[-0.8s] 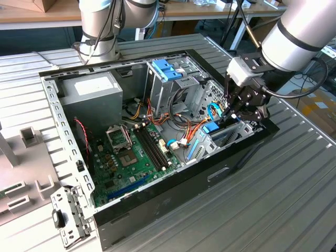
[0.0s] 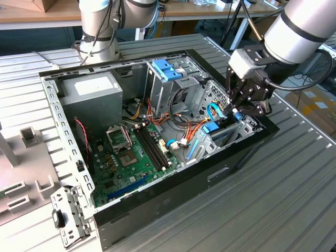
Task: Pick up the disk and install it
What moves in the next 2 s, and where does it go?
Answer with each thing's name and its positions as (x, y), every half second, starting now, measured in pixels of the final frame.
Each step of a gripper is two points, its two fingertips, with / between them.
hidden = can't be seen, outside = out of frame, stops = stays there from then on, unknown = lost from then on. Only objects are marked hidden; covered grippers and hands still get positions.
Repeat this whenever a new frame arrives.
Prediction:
gripper: (227, 110)/(232, 117) (227, 114)/(228, 114) (227, 114)/(228, 114) (230, 110)/(231, 110) (234, 106)/(234, 107)

